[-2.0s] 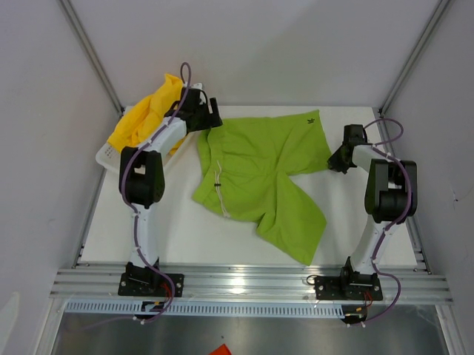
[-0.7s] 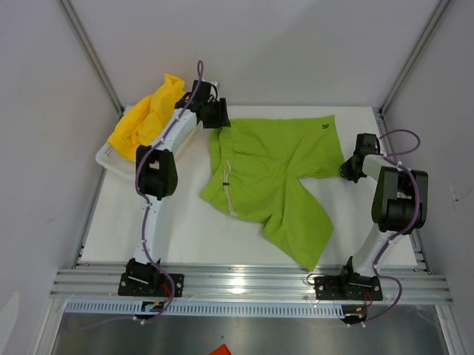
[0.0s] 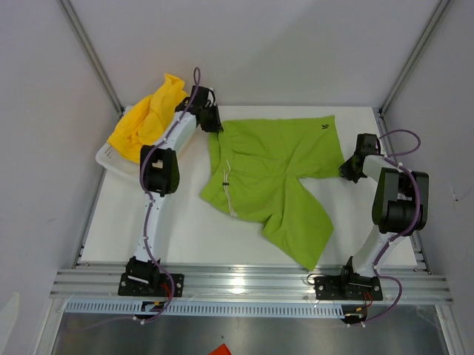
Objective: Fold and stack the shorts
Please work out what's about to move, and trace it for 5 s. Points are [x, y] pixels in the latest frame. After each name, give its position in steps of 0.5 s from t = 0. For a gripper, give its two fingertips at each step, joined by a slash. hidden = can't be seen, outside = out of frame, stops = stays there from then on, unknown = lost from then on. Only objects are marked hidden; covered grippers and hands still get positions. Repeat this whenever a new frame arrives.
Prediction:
white plastic basket: [147, 143] [144, 143] [139, 144] stops
robot's left gripper: [220, 131]/[223, 131] [220, 127]/[220, 127] [214, 120]/[214, 120] [213, 114]/[215, 112] [210, 117]/[221, 108] [216, 139]/[232, 134] [197, 183]/[215, 179] [197, 187]/[215, 183] [200, 181]/[217, 176] [208, 181]/[216, 179] [214, 180]/[214, 180]
robot's right gripper: [343, 175]/[343, 175] [343, 180]/[343, 180] [348, 180]/[348, 180] [351, 180]/[351, 180] [344, 170]/[359, 186] [328, 191]/[344, 207] [320, 212]/[337, 228] [315, 222]/[331, 238] [319, 223]/[324, 228] [324, 222]/[324, 222] [330, 213]/[330, 213]

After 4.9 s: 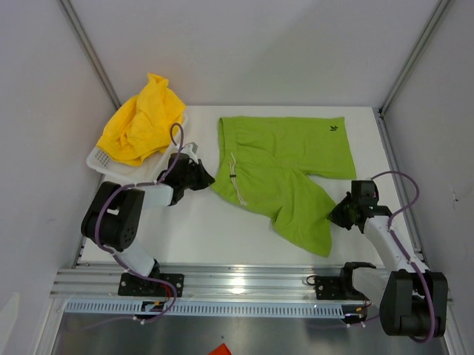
green shorts: [282, 171] [277, 171] [272, 170] [267, 172] [262, 174] stops
robot's left gripper: [214, 180]/[214, 180] [209, 175]/[209, 175] [200, 177]/[200, 177] [194, 180]/[194, 180] [185, 172]/[185, 172] [184, 172]/[184, 172] [183, 172]/[183, 172] [173, 178]/[191, 169] [230, 193]/[248, 196] [261, 215]/[275, 233] [286, 236]/[291, 258]
robot's right gripper: [329, 217]/[329, 217] [330, 201]/[330, 201] [334, 200]/[334, 200] [321, 196]/[321, 196] [297, 205]/[318, 209] [304, 199]/[322, 209] [309, 201]/[325, 213] [304, 204]/[318, 216] [307, 198]/[320, 210] [306, 197]/[315, 206] [305, 196]/[312, 203]

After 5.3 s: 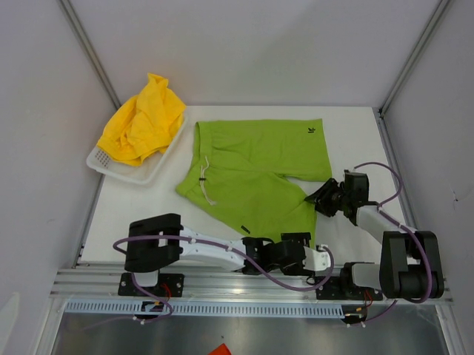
robot's left gripper: [300, 240]/[303, 262] [299, 238]/[303, 261] [244, 179]/[262, 192] [199, 183]/[220, 183] [185, 186]/[207, 183] [182, 192]/[203, 187] [183, 202]/[202, 193] [181, 206]/[197, 195] [184, 202]/[196, 192] [188, 194]/[188, 194] [180, 194]/[180, 194]
robot's right gripper: [306, 199]/[311, 205] [306, 194]/[321, 208] [310, 209]/[326, 224] [292, 234]/[306, 251] [300, 241]/[309, 257] [305, 245]/[306, 249] [311, 247]/[311, 247] [319, 246]/[319, 246] [319, 246]/[319, 246] [320, 238]/[320, 238] [319, 231]/[319, 231]

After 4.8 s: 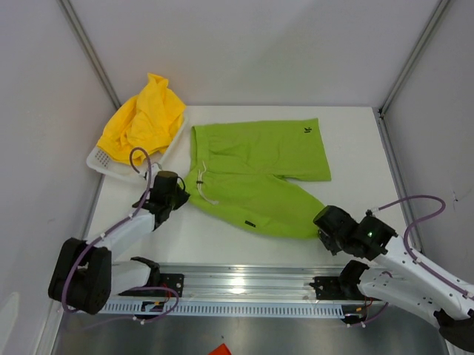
green shorts: [257, 175] [253, 179] [257, 176] [258, 173] [256, 170] [252, 167] [250, 165] [249, 165] [249, 164] [250, 161] [247, 160]
robot's left gripper: [185, 194]/[185, 194] [176, 199]/[176, 199] [172, 180]/[172, 180] [172, 177]/[172, 177] [172, 171]/[172, 171] [175, 160]/[175, 160] [178, 155]/[178, 155] [178, 155]/[178, 155] [180, 151]/[180, 151] [182, 147]/[182, 147] [174, 149]/[186, 129]
robot's right gripper: [321, 236]/[321, 236] [322, 218]/[322, 218] [338, 186]/[338, 186] [330, 159]/[330, 159] [323, 142]/[323, 142] [317, 134]/[317, 134] [310, 127]/[310, 127] [304, 133]/[304, 133] [306, 132]/[306, 132] [307, 126]/[307, 126] [302, 119]/[313, 131]

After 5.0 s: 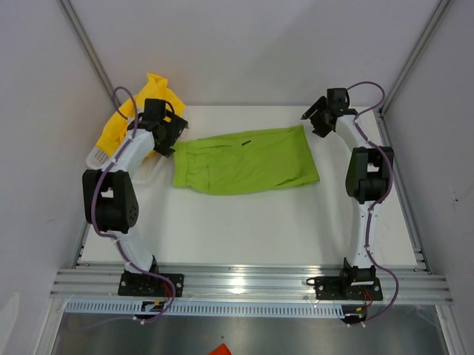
green shorts: [247, 160] [247, 160] [247, 160] [247, 160] [254, 163] [264, 168] [271, 170] [275, 171] [275, 171] [275, 171] [279, 174]
robot's left gripper: [174, 149]/[186, 129] [171, 135]/[189, 116] [186, 161]/[207, 151] [194, 163]/[215, 156] [200, 162]/[221, 156] [212, 156]/[232, 151] [208, 146]/[230, 142] [184, 166]/[204, 155] [187, 175]/[205, 165] [195, 176]/[211, 166] [200, 175]/[214, 165]
robot's right gripper: [302, 119]/[313, 131] [304, 135]/[318, 145] [302, 153]/[316, 161] [300, 158]/[314, 165] [312, 165]/[312, 165] [326, 183]/[326, 183] [336, 172]/[348, 178] [292, 143]/[313, 147] [250, 159]/[262, 160] [231, 166]/[236, 167] [241, 175]/[244, 175]

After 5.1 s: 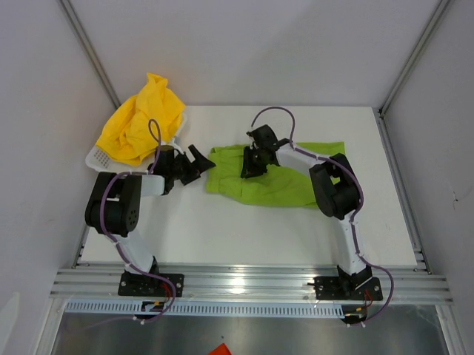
green shorts: [280, 175] [277, 181] [274, 188] [275, 188] [277, 178] [279, 170] [279, 171] [270, 177] [254, 174] [245, 170] [239, 169]
robot's left gripper: [200, 175]/[214, 165] [208, 176]/[222, 167] [210, 177]/[221, 169] [213, 182]/[224, 174] [216, 185]/[225, 177] [216, 188]/[222, 183] [217, 184]/[217, 183] [210, 172]/[210, 172] [201, 156]/[201, 156] [191, 149]/[192, 149] [189, 147]/[190, 147]
robot's right gripper: [243, 178]/[247, 178] [240, 191]/[243, 190] [238, 199]/[241, 198] [240, 197]/[243, 197] [243, 192]/[246, 192] [244, 185]/[247, 186] [241, 189]/[243, 189] [226, 198]/[229, 197] [212, 189]/[216, 189] [236, 179]/[241, 178] [241, 193]/[244, 192]

